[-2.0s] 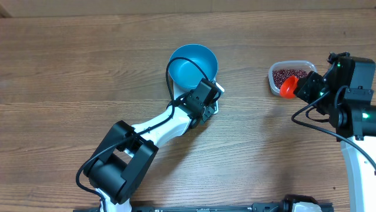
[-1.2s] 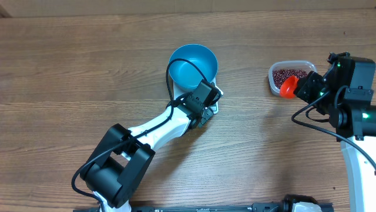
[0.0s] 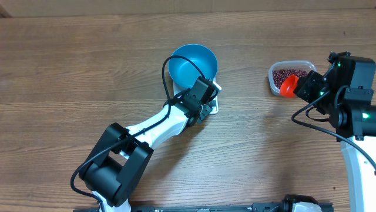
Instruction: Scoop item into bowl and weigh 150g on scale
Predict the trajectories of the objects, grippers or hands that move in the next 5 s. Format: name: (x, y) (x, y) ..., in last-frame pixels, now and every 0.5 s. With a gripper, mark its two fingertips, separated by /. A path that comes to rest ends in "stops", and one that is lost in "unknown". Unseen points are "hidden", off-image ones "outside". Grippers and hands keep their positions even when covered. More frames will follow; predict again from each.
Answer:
robot's left gripper: (198, 102)/(199, 102) (199, 104)/(199, 104) (199, 105)/(200, 105) (200, 105)/(200, 105) (200, 104)/(200, 105) (200, 104)/(200, 105) (200, 104)/(200, 104) (200, 104)/(200, 104) (199, 109)/(199, 109) (187, 102)/(208, 120) (158, 92)/(187, 108)

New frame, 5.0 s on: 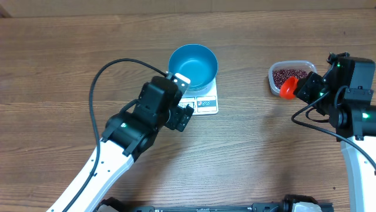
orange measuring scoop: (291, 88) (291, 88) (293, 89) (295, 85) (298, 81) (297, 78) (296, 80) (293, 80) stops
robot's right gripper: (300, 83)/(300, 83) (300, 84)/(300, 84) (303, 84)/(303, 84) (310, 72)/(310, 72) (305, 68)/(305, 68) (301, 69)/(301, 69) (297, 76)/(297, 76) (292, 77)/(292, 77) (294, 78)/(294, 78) (296, 77)/(296, 77) (302, 80)/(302, 80)

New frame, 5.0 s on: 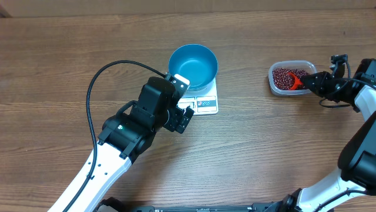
orange measuring scoop: (291, 81) (291, 80) (291, 80) (300, 80) (298, 74) (298, 71) (281, 72) (244, 77) (226, 69) (209, 61) (205, 56)
robot's right gripper: (302, 80)/(302, 80) (301, 78)/(301, 78) (300, 78)/(300, 78) (314, 80)/(314, 80) (315, 75)/(315, 75) (315, 73)/(315, 73) (299, 72)/(299, 72) (258, 73)/(258, 73) (237, 64)/(237, 64) (221, 55)/(221, 55) (218, 52)/(218, 52)

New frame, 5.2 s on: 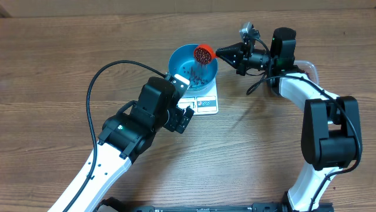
orange measuring scoop: (206, 54) (204, 49) (204, 46) (242, 24) (261, 24) (275, 35) (304, 62) (302, 72) (301, 75) (301, 76) (299, 79)
robot's right gripper: (218, 52)/(218, 52) (216, 52)/(216, 52) (216, 52)/(216, 52) (262, 20)/(262, 20) (270, 21)/(270, 21) (289, 26)/(289, 26) (308, 57)/(308, 57) (310, 70)/(310, 70) (305, 70)/(305, 70) (308, 67)/(308, 67) (302, 73)/(302, 73)

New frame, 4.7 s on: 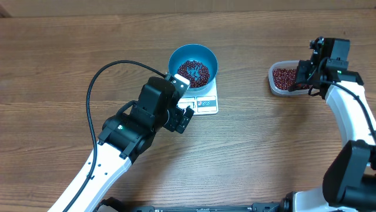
orange measuring scoop: (301, 77) (297, 81) (292, 81) (290, 81) (289, 81) (291, 80) (293, 79) (292, 75) (280, 72) (266, 68) (243, 66)
robot's right gripper: (305, 71)/(305, 71) (297, 75)/(297, 75) (288, 76)/(288, 76) (291, 78)/(291, 78) (293, 79)/(293, 79) (293, 75)/(293, 75) (308, 77)/(308, 77) (307, 74)/(307, 74) (300, 71)/(300, 71) (281, 66)/(281, 66) (259, 61)/(259, 61)

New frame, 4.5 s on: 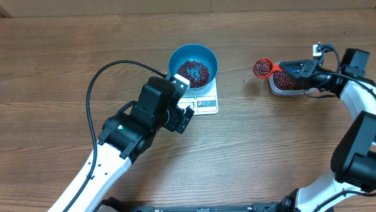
orange measuring scoop: (266, 68) (243, 66) (219, 64) (203, 63) (206, 60) (206, 57) (205, 51) (207, 47) (262, 32) (301, 70) (302, 76)
robot's right gripper: (281, 66)/(281, 66) (259, 61)/(259, 61) (233, 61)/(233, 61) (215, 58)/(215, 58) (216, 57)/(216, 57) (216, 56)/(216, 56) (215, 55)/(215, 55) (214, 51)/(214, 51) (264, 29)/(264, 29) (305, 66)/(305, 66) (307, 76)/(307, 76)

